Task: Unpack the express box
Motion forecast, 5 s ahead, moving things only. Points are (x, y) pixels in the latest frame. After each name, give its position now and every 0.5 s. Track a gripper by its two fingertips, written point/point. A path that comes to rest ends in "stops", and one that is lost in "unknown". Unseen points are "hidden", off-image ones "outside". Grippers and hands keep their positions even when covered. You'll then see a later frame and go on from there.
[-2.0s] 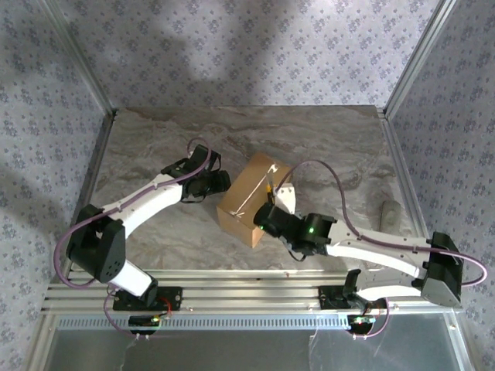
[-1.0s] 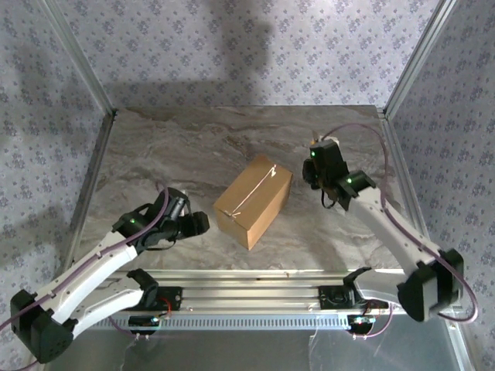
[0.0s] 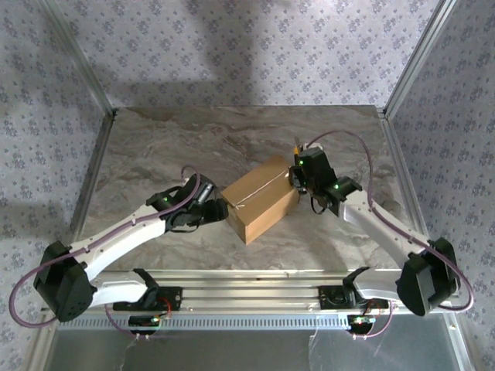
taped brown cardboard box: (261, 199) (252, 203) (255, 207) (258, 206) (254, 203) (246, 196) (240, 195) (238, 194) (238, 194) (241, 193) (243, 192)
yellow and black utility knife: (298, 158) (287, 180) (293, 179) (304, 160) (290, 149) (285, 158) (279, 172) (286, 190) (289, 220) (285, 234) (284, 233)
robot's left gripper: (205, 216)/(223, 211) (189, 202)/(207, 196) (173, 209)/(192, 204) (199, 243)/(218, 245) (222, 235)/(241, 236) (208, 209)/(226, 207) (191, 195)/(209, 191) (191, 201)/(209, 197) (196, 228)/(214, 227) (212, 230)/(230, 229) (214, 224)/(232, 223)
robot's right gripper: (294, 172)/(304, 173) (281, 199)/(291, 199) (296, 197)/(307, 197) (300, 174)/(310, 175) (286, 163)/(295, 163) (281, 173)/(291, 173) (271, 191)/(281, 190) (285, 200)/(296, 198) (293, 235)/(304, 232) (285, 246)/(296, 242) (288, 247)/(298, 244)

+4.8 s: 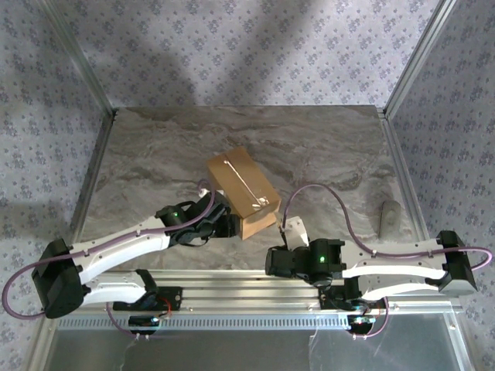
yellow and black utility knife: (283, 234) (285, 231) (283, 231) (282, 231) (281, 230) (279, 230) (278, 229) (278, 228) (278, 227) stops
robot's left gripper: (218, 225)/(236, 225) (198, 218)/(218, 217) (203, 165)/(224, 164) (212, 163)/(230, 163) stops
robot's right gripper: (287, 248)/(297, 245) (287, 245)/(298, 242) (286, 244)/(296, 241) (285, 244)/(296, 241) (284, 243)/(294, 240) (282, 245)/(293, 242) (283, 244)/(293, 241) (281, 242)/(292, 238) stops

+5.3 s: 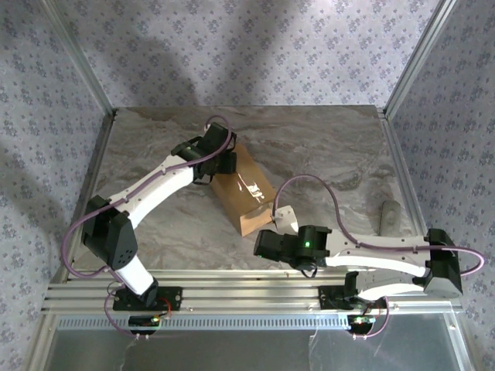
taped brown cardboard box: (242, 189) (241, 188) (241, 188) (241, 188) (240, 188) (238, 188) (237, 188) (237, 188) (233, 187) stops
yellow and black utility knife: (275, 224) (273, 224) (273, 224) (271, 224) (269, 224) (266, 222) (265, 221) stops
robot's left gripper: (212, 162)/(230, 163) (213, 162)/(230, 163) (213, 156)/(232, 158) (221, 149)/(239, 149) (223, 155)/(240, 156) (222, 155)/(238, 155) (221, 156)/(238, 155) (219, 157)/(236, 157) (214, 164)/(236, 163) (189, 190)/(205, 188) (205, 218)/(219, 216)
robot's right gripper: (281, 238)/(291, 235) (280, 238)/(291, 234) (278, 237)/(288, 234) (278, 237)/(288, 234) (277, 237)/(288, 234) (273, 236)/(284, 232) stops

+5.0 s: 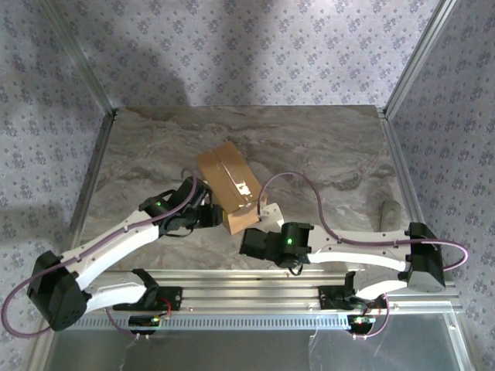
taped brown cardboard box: (231, 187) (237, 186) (242, 186) (247, 185) (255, 185) (260, 186) (260, 187) (261, 188) (263, 188) (255, 192) (229, 198)
yellow and black utility knife: (262, 220) (261, 221) (259, 222) (258, 223) (259, 224) (265, 226) (261, 226) (256, 228) (255, 230) (268, 230) (262, 228)
robot's left gripper: (206, 218)/(219, 216) (215, 217)/(229, 216) (221, 217)/(235, 216) (222, 217)/(236, 215) (223, 216)/(237, 213) (225, 216)/(239, 214) (228, 216)/(242, 214) (227, 217)/(241, 215) (225, 217)/(239, 215) (223, 220)/(239, 218) (216, 223)/(235, 221)
robot's right gripper: (271, 236)/(281, 232) (273, 236)/(284, 232) (269, 238)/(279, 234) (268, 240)/(278, 236) (268, 242)/(278, 237) (271, 243)/(282, 239) (275, 244)/(285, 239) (274, 244)/(284, 239) (273, 246)/(283, 240) (278, 242)/(288, 236) (273, 238)/(282, 232)

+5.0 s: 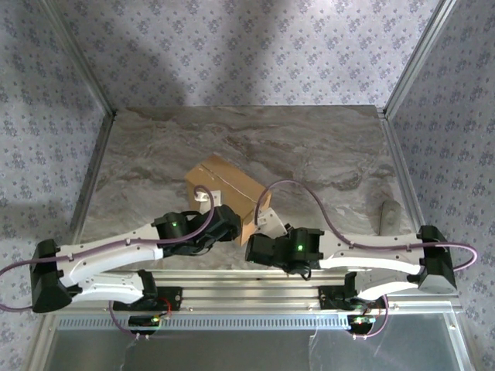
yellow and black utility knife: (262, 228) (256, 228) (255, 228) (260, 228) (266, 229) (265, 223) (262, 215) (261, 211) (258, 206) (233, 152) (225, 124)
robot's left gripper: (216, 223)/(235, 221) (203, 218)/(225, 216) (204, 198)/(224, 195) (203, 196)/(223, 192) (204, 194)/(224, 190) (216, 191)/(239, 188) (244, 202)/(259, 203) (259, 199)/(265, 199) (258, 192)/(260, 192) (228, 136)/(230, 136) (215, 102)/(217, 102)
robot's right gripper: (273, 238)/(282, 232) (268, 240)/(277, 234) (261, 241)/(270, 234) (260, 243)/(269, 236) (273, 245)/(282, 238) (277, 234)/(287, 228) (266, 221)/(276, 215) (259, 221)/(270, 215) (258, 220)/(276, 211) (268, 200)/(286, 195) (247, 160)/(257, 154)

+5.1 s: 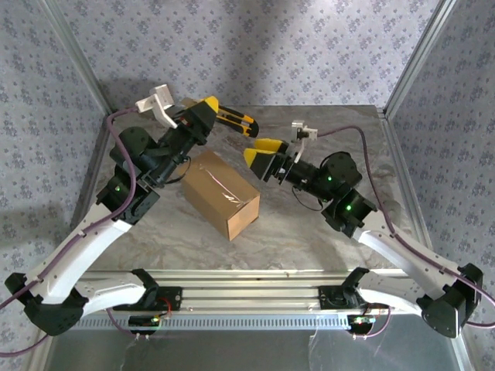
taped brown cardboard box: (220, 195) (220, 195) (220, 195) (220, 195) (220, 195) (220, 195) (220, 195) (220, 195) (221, 196) (228, 202) (237, 212)
yellow and black utility knife: (224, 117) (228, 104) (235, 100) (234, 101) (233, 104) (238, 108) (258, 121) (283, 145) (286, 169) (290, 184) (292, 191)
robot's left gripper: (212, 100)/(213, 99) (212, 90)/(214, 89) (217, 86)/(218, 85) (218, 86)/(219, 85) (219, 92)/(220, 90) (215, 106)/(221, 97) (160, 146)/(178, 137) (152, 144)/(165, 135) (176, 144)/(186, 139) (209, 155)/(218, 152) (207, 156)/(217, 152)
robot's right gripper: (246, 151)/(255, 144) (246, 120)/(252, 111) (246, 105)/(248, 100) (246, 102)/(248, 98) (245, 98)/(246, 96) (242, 105)/(244, 103) (258, 117)/(263, 116) (284, 139)/(289, 138) (279, 168)/(285, 166) (281, 182)/(287, 180) (281, 190)/(287, 187)

